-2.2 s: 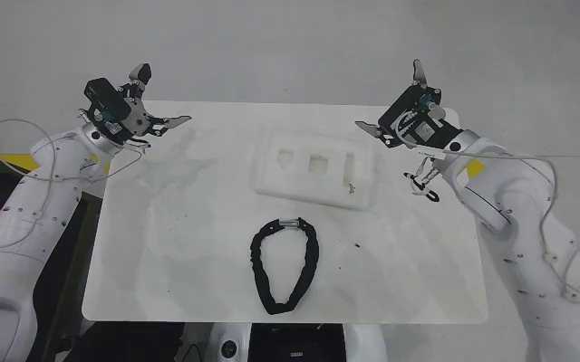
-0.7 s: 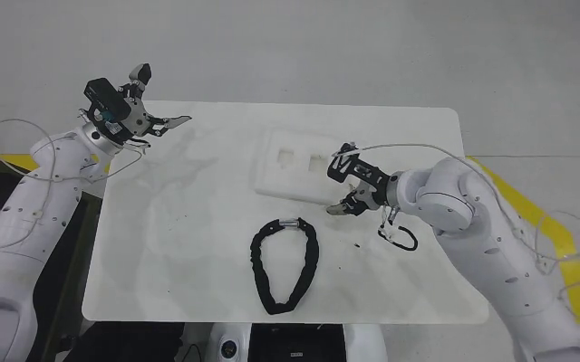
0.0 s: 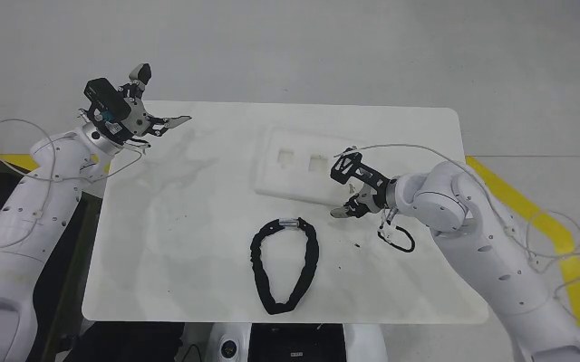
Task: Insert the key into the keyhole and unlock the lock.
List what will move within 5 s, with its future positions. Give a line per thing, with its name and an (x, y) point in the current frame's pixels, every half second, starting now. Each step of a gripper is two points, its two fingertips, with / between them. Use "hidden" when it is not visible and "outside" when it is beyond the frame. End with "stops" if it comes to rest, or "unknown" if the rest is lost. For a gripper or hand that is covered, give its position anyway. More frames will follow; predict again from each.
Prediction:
small metal key: (352, 188) (352, 188) hidden hidden hidden hidden (351, 188) (355, 179) (350, 175) (345, 176) (355, 173)
robot's right gripper: (330, 218)/(359, 176) (330, 214)/(363, 178) (329, 205)/(361, 179) (334, 200)/(356, 185) (338, 194)/(354, 185) (343, 192)/(349, 188) (348, 189)/(349, 189) (359, 176)/(360, 175) (349, 170)/(350, 169) (347, 172)/(348, 171) (360, 169)/(361, 168)

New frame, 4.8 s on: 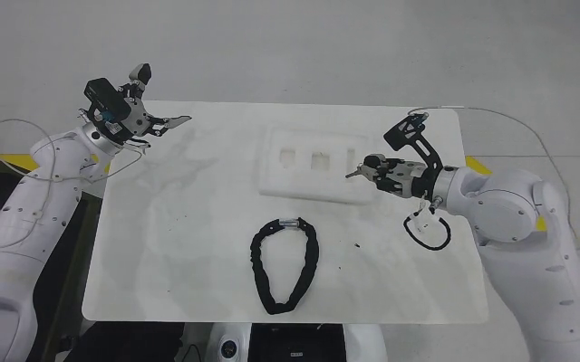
robot's left gripper: (145, 63)/(191, 119) (187, 84)/(219, 145) (258, 142)/(262, 209) (283, 188)/(268, 251) (280, 195)/(266, 254) (280, 195)/(266, 254) (283, 209)/(268, 264) (289, 203)/(278, 258) (289, 207)/(281, 249) (289, 212)/(286, 237) (291, 219)/(291, 221)

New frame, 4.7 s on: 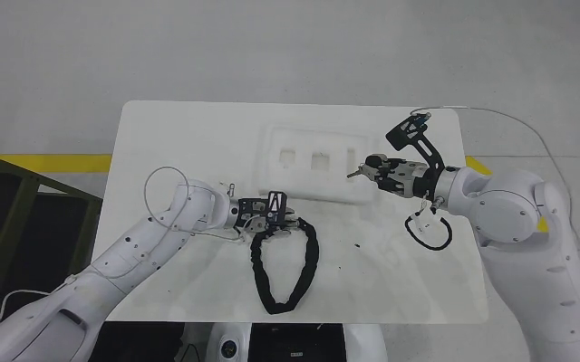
small metal key: (356, 173) (348, 177) (341, 182) (304, 196) (282, 198) (278, 194) (277, 192) (275, 190) stops
black sleeved chain lock: (285, 264) (282, 253) (280, 242) (278, 240) (276, 238) stops
robot's left gripper: (290, 212)/(288, 235) (292, 215)/(292, 216) (284, 198)/(284, 199) (274, 197)/(274, 199) (270, 198)/(270, 199) (266, 195)/(267, 197) stops
robot's right gripper: (360, 169)/(361, 168) (360, 169)/(361, 168) (348, 176)/(349, 176) (308, 190)/(309, 189) (281, 199)/(282, 198) (282, 191)/(283, 190) (276, 188)/(277, 187) (275, 186)/(276, 185) stops

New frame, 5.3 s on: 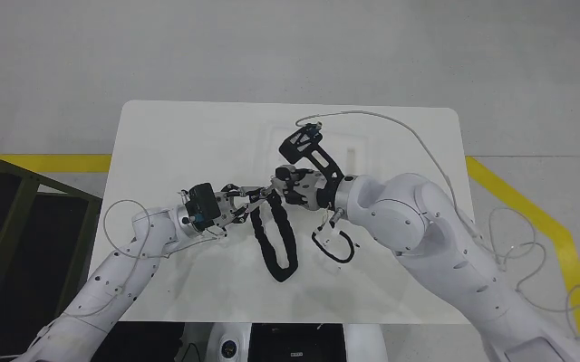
robot's right gripper: (272, 182)/(273, 181) (267, 185)/(268, 184) (267, 189)/(268, 188) (266, 192)/(266, 191) (252, 201)/(283, 175) (263, 203)/(299, 169) (277, 182)/(278, 182) (270, 186)/(271, 186) (268, 188)/(269, 187) (265, 190)/(266, 189) (257, 191)/(278, 164)

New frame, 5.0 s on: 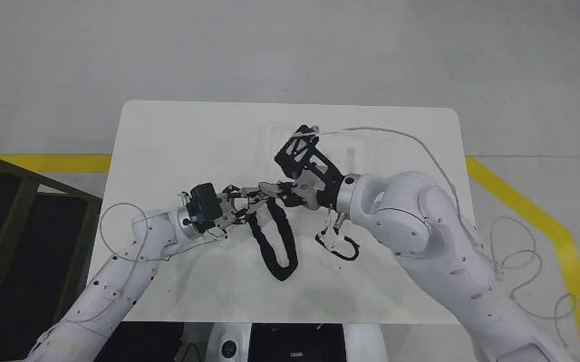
small metal key: (268, 187) (268, 183) (276, 184) (283, 189) (284, 194) (282, 194) (280, 194) (281, 194) (280, 193) (278, 192) (276, 191)
robot's left gripper: (266, 191)/(266, 193) (265, 191)/(265, 193) (277, 189)/(277, 190) (283, 198)/(283, 200) (281, 202)/(281, 204) (280, 203)/(280, 204) stops
robot's right gripper: (257, 191)/(278, 164) (278, 220)/(297, 155) (281, 226)/(295, 156) (293, 227)/(293, 161) (282, 209)/(280, 181) (277, 201)/(276, 192) (270, 204)/(270, 195) (274, 212)/(274, 182) (282, 226)/(276, 166) (273, 195)/(273, 194) (271, 193)/(271, 192)

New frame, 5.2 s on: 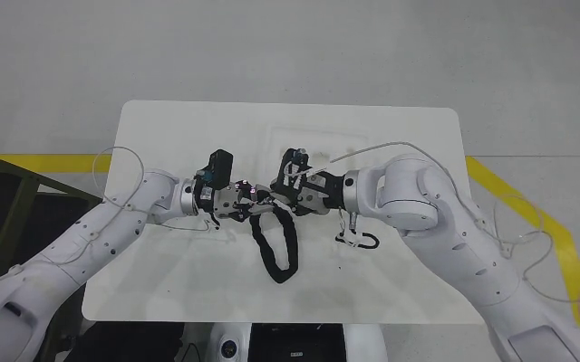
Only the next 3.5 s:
small metal key: (275, 191) (256, 183) (232, 174) (222, 171) (227, 169) stops
black sleeved chain lock: (274, 237) (263, 232) (250, 228) (245, 227) stops
robot's left gripper: (275, 200)/(275, 202) (256, 190)/(256, 192) (221, 178)/(221, 180) (209, 165)/(220, 190) (194, 124)/(220, 173) (182, 85)/(212, 137) (171, 69)/(203, 123) (171, 69)/(204, 123)
robot's right gripper: (270, 195)/(271, 194) (270, 219)/(288, 163) (282, 225)/(304, 163) (283, 226)/(306, 164) (316, 195)/(344, 143) (382, 156)/(428, 110) (397, 145)/(449, 101) (397, 145)/(449, 101)

